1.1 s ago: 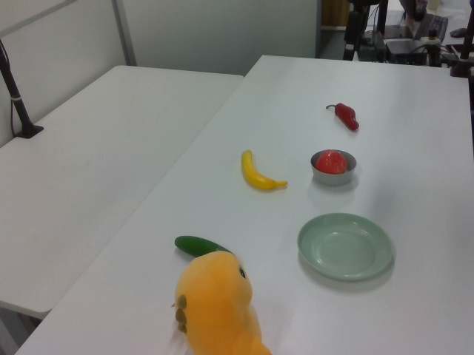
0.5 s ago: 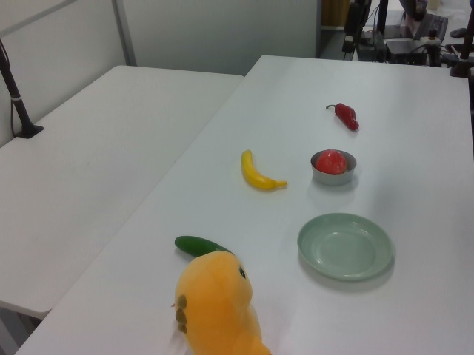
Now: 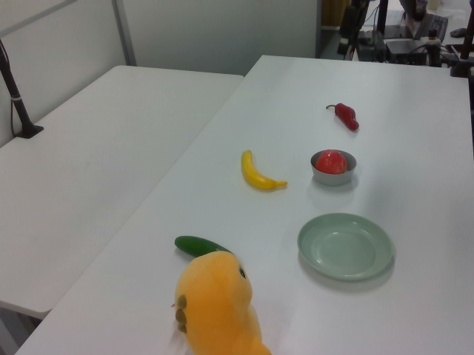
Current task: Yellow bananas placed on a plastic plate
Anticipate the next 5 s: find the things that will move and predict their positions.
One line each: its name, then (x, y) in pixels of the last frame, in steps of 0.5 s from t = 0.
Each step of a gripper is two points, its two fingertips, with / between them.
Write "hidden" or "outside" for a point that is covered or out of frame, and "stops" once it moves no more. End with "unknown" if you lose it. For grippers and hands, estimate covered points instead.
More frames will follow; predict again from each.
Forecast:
yellow banana: (258, 176) (258, 176) (258, 176) (258, 176) (259, 176) (262, 170) (257, 158) (270, 170) (308, 201) (337, 229) (346, 255)
gripper: (352, 45)/(343, 53) (321, 83)/(299, 85) (292, 134)/(265, 135) (279, 155)/(253, 156) (274, 169)/(248, 173) (261, 172)/(252, 173) (254, 154)/(245, 155) (259, 169)/(251, 170) (305, 205)/(299, 211) (343, 224)/(340, 232) (349, 211)/(341, 236)

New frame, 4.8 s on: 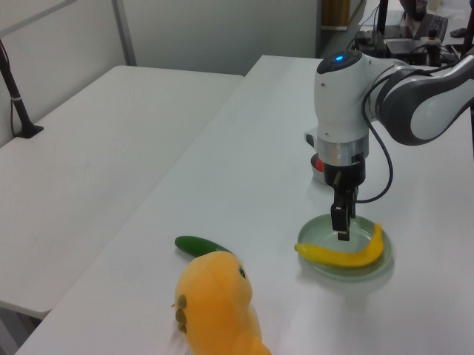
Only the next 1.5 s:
gripper: (349, 218)/(343, 237) (342, 189)/(332, 214) (342, 91)/(329, 109) (353, 44)/(338, 54)

